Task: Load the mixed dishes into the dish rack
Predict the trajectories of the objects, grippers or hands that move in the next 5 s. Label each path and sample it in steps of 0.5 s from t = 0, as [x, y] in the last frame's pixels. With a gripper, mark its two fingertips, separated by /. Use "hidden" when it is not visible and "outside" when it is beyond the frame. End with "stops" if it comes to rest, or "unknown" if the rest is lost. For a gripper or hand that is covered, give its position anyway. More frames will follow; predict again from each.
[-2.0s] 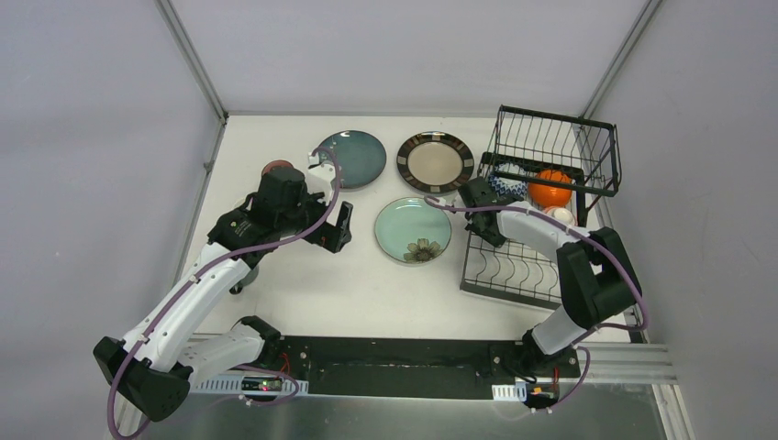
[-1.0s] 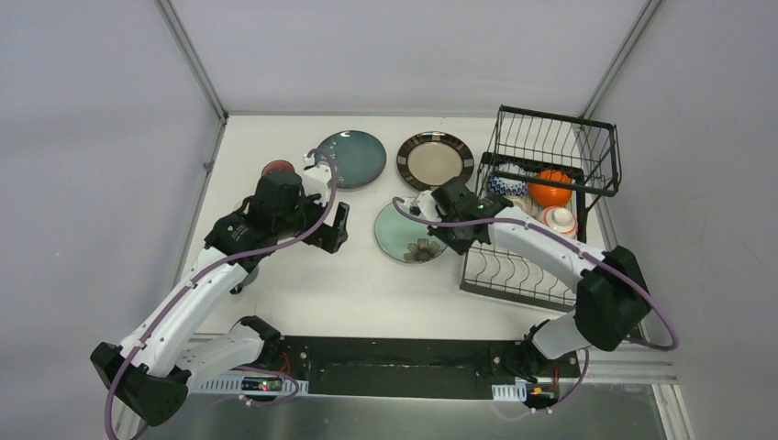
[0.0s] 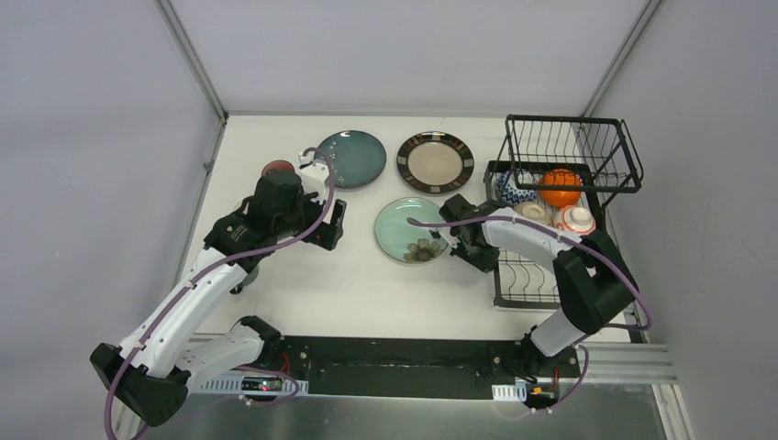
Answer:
pink patterned mug: [281, 185] [281, 185] [281, 185] [281, 185] [281, 186] [281, 187] [284, 189] [296, 191] [323, 186] [334, 180] [341, 175]
left gripper: [329, 249]/[343, 233] [321, 237]/[336, 237] [324, 218]/[346, 220] [296, 181]/[318, 181] [286, 174]/[307, 174] [281, 175]/[302, 175] [285, 176]/[298, 178] [294, 178]/[305, 175] [311, 178]/[323, 169] [319, 175]/[329, 164] [324, 172]/[332, 160]
right gripper: [485, 271]/[497, 261] [467, 265]/[479, 255] [435, 256]/[418, 227] [426, 241]/[416, 223] [424, 238]/[414, 221] [423, 237]/[411, 220] [424, 237]/[412, 221] [421, 234]/[408, 219] [408, 229]/[388, 214] [396, 221]/[380, 206] [384, 212]/[377, 198]

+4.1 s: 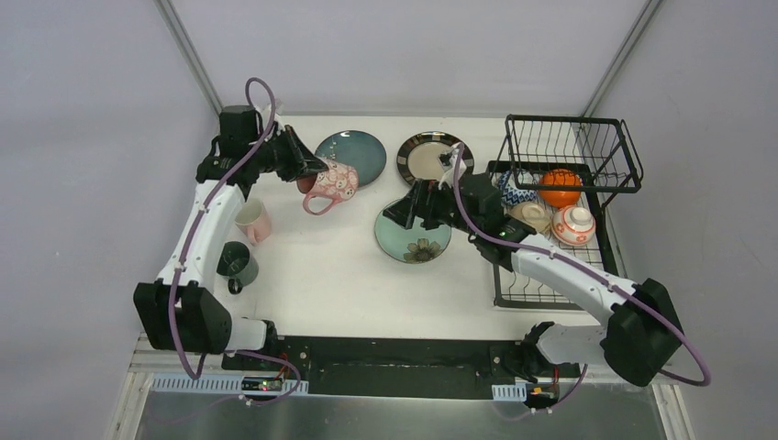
pink patterned mug: [328, 185] [335, 179] [342, 174] [349, 168] [356, 162] [373, 166] [405, 181] [436, 196] [467, 211] [499, 226] [530, 241]
left gripper: [315, 177]/[327, 168] [320, 175]/[330, 163] [325, 172]/[332, 159] [331, 169]/[335, 155] [336, 166]/[338, 151] [336, 167]/[338, 152] [330, 175]/[335, 161] [324, 183]/[333, 170] [318, 191]/[330, 179] [312, 198]/[327, 188] [305, 206]/[325, 196]
right gripper: [405, 227]/[383, 213] [393, 219]/[380, 204] [382, 211]/[377, 196] [370, 203]/[373, 188] [359, 194]/[370, 180] [365, 195]/[380, 181] [395, 209]/[405, 194] [425, 222]/[431, 207] [454, 235]/[457, 220] [484, 248]/[483, 233] [513, 261]/[509, 246]

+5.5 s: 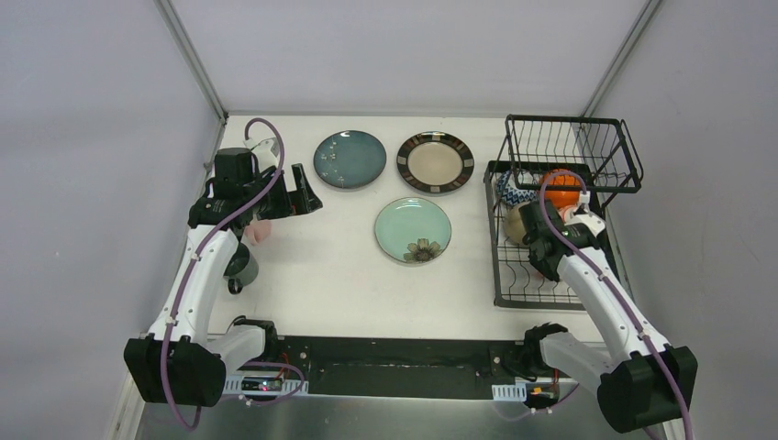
pink patterned mug: [562, 256] [579, 261] [590, 260] hidden [577, 252] [574, 246] [578, 239] [582, 232] [584, 227] stops
right gripper: [543, 275]/[535, 259] [554, 283]/[535, 259] [561, 286]/[536, 259] [565, 271]/[540, 242] [565, 255]/[549, 232] [562, 246]/[549, 225] [547, 244]/[534, 223] [530, 244]/[516, 222] [518, 243]/[504, 220] [512, 239]/[498, 216] [521, 244]/[506, 221]

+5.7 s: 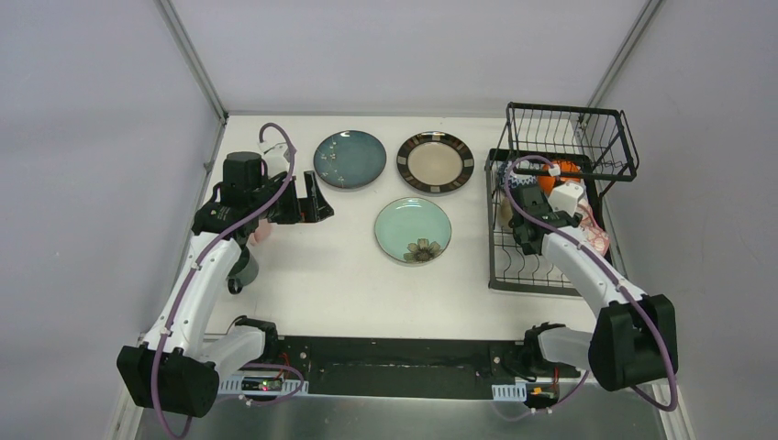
pink patterned mug: [586, 231] [585, 229] [587, 234] [588, 235] [585, 232] [562, 245] [536, 260] [511, 275] [485, 289] [460, 304] [441, 315]
left gripper: [312, 222]/[334, 214] [312, 222]/[334, 215] [312, 222]/[334, 215] [314, 224]/[335, 215] [314, 224]/[336, 215] [320, 227]/[341, 219] [326, 231]/[347, 223] [333, 236]/[353, 227] [340, 240]/[359, 231] [346, 244]/[365, 235] [354, 251]/[373, 244]
right gripper: [528, 254]/[514, 233] [522, 252]/[508, 229] [521, 252]/[507, 228] [521, 249]/[507, 227] [526, 249]/[511, 226] [508, 251]/[493, 227] [487, 252]/[472, 228] [467, 254]/[451, 229] [446, 255]/[430, 230] [426, 257]/[409, 231] [424, 264]/[410, 237]

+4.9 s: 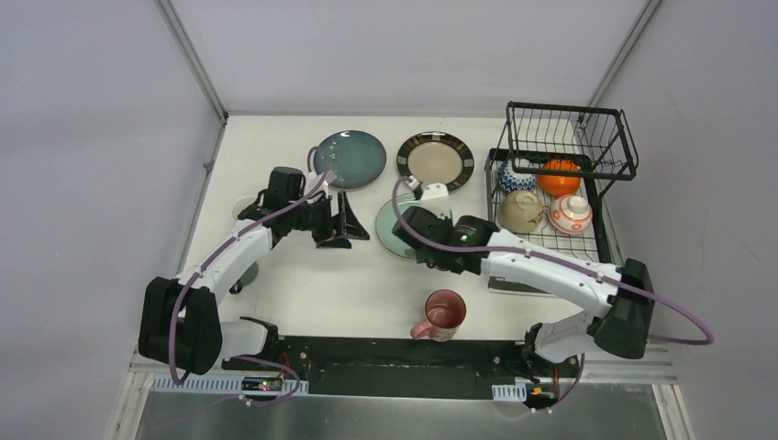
pink patterned mug: [441, 315] [441, 315] [441, 315] [448, 311] [451, 310] [461, 306] [471, 301] [482, 297] [492, 292] [502, 288] [513, 283]
left gripper: [351, 247]/[370, 238] [360, 262]/[382, 261] [381, 318]/[404, 313] [415, 339]/[436, 316] [428, 327]/[447, 303] [421, 321]/[441, 297] [414, 315]/[433, 291] [408, 308]/[426, 285] [401, 302]/[419, 279] [394, 296]/[412, 273] [387, 290]/[405, 267]
right gripper: [411, 258]/[394, 232] [459, 283]/[457, 251] [457, 280]/[458, 252] [467, 276]/[467, 256] [467, 275]/[466, 255] [471, 275]/[469, 255] [476, 274]/[472, 254] [481, 274]/[475, 253] [486, 274]/[479, 252] [491, 274]/[482, 252] [496, 274]/[485, 251]

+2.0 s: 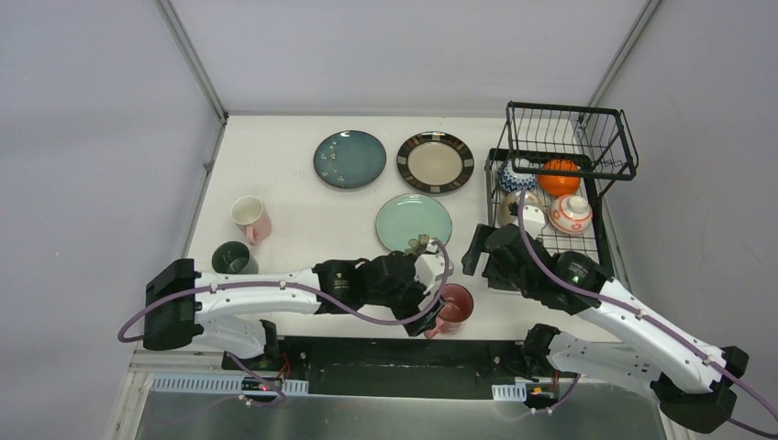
pink patterned mug: [451, 310] [461, 305] [472, 301] [482, 297] [492, 292] [503, 288] [513, 283] [523, 279] [534, 274] [544, 270] [554, 265]
left gripper: [428, 327]/[447, 303] [421, 321]/[440, 297] [414, 315]/[433, 291] [407, 308]/[426, 285] [400, 302]/[419, 279] [394, 296]/[412, 273] [387, 290]/[405, 267] [380, 283]/[398, 261] [373, 277]/[391, 255] [366, 271]/[384, 249] [359, 265]/[377, 243]
right gripper: [467, 275]/[466, 255] [472, 275]/[469, 255] [476, 274]/[472, 254] [481, 274]/[475, 253] [486, 274]/[479, 252] [491, 274]/[482, 252] [496, 274]/[485, 251] [501, 273]/[489, 250] [506, 273]/[492, 249] [510, 273]/[495, 249] [515, 273]/[498, 248]

